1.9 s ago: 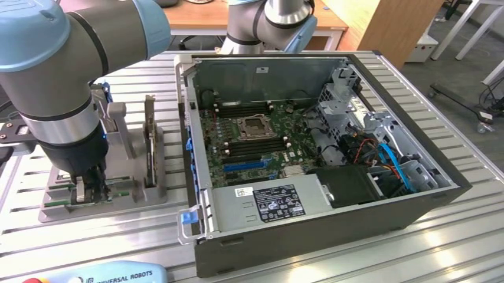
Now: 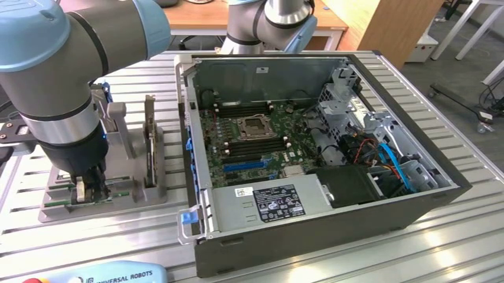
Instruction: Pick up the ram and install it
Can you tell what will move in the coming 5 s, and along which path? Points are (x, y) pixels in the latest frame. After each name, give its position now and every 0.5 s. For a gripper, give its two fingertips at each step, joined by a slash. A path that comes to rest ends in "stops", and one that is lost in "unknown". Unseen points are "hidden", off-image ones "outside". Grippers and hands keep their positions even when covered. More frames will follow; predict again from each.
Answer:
green RAM stick: (87, 200) (86, 198) (85, 196) (83, 194) (82, 192) (79, 189) (77, 184) (74, 180) (71, 176) (68, 172) (64, 167)
gripper: (101, 197)/(101, 197) (101, 197)/(101, 197) (100, 195)/(100, 196) (98, 192)/(98, 193) (96, 189)/(96, 189) (94, 185)/(94, 185) (92, 180)/(91, 181) (89, 176)/(89, 177) (87, 172)/(87, 173) (85, 168)/(84, 168) (82, 163)/(82, 164)

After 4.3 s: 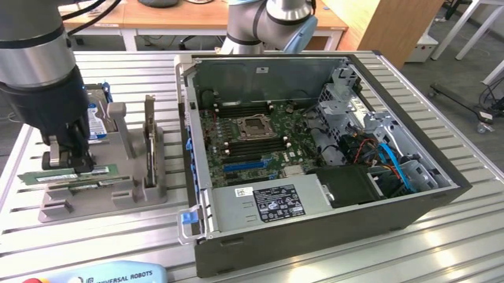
green RAM stick: (69, 174) (66, 169) (62, 164) (58, 159) (54, 155) (50, 150) (47, 144) (43, 138) (39, 131) (35, 124) (32, 118)
gripper: (86, 169)/(85, 170) (83, 165)/(83, 166) (80, 160)/(80, 161) (77, 155)/(77, 156) (75, 150)/(74, 151) (72, 145)/(71, 145) (69, 139)/(68, 140) (65, 133)/(65, 134) (61, 126)/(61, 127) (57, 119)/(57, 120) (53, 112)/(53, 113)

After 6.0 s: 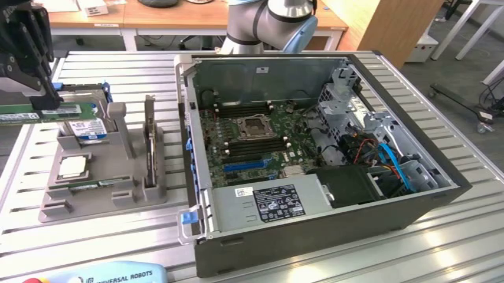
green RAM stick: (29, 113) (34, 113) (42, 112) (54, 112) (68, 111) (83, 110) (100, 109) (117, 108) (133, 107) (150, 106) (166, 105)
gripper: (50, 107)/(50, 107) (53, 106)/(52, 107) (63, 106)/(62, 107) (75, 105)/(75, 106) (90, 104)/(90, 105) (106, 104)/(106, 104) (123, 103)/(123, 103) (139, 102)/(139, 103) (155, 101)/(155, 102) (170, 100)/(170, 101) (186, 99)/(186, 100)

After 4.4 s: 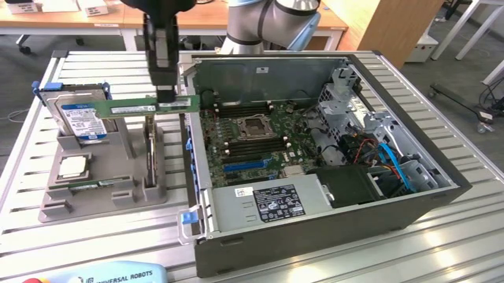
green RAM stick: (146, 106) (163, 105) (179, 104) (195, 103) (212, 103) (227, 101) (241, 100) (254, 100) (266, 99) (276, 98) (281, 98)
gripper: (167, 100)/(167, 101) (183, 99)/(183, 100) (200, 98)/(200, 99) (216, 98)/(216, 98) (230, 97)/(230, 97) (244, 96)/(244, 96) (258, 95)/(258, 96) (271, 94)/(271, 95) (282, 93)/(283, 94) (292, 93)/(293, 93) (297, 93)/(298, 93)

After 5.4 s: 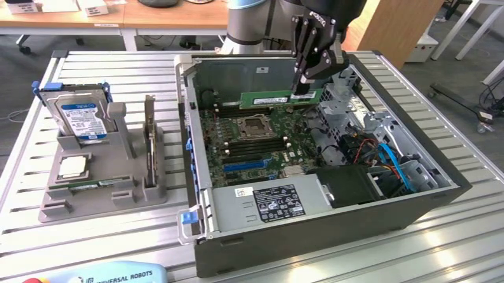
green RAM stick: (282, 98) (281, 97) (281, 96) (279, 94) (277, 91) (276, 89) (275, 88) stops
gripper: (297, 93)/(298, 93) (297, 92)/(297, 92) (296, 90)/(296, 91) (295, 89)/(295, 89) (293, 86)/(293, 87) (291, 83)/(292, 84) (290, 81)/(290, 81) stops

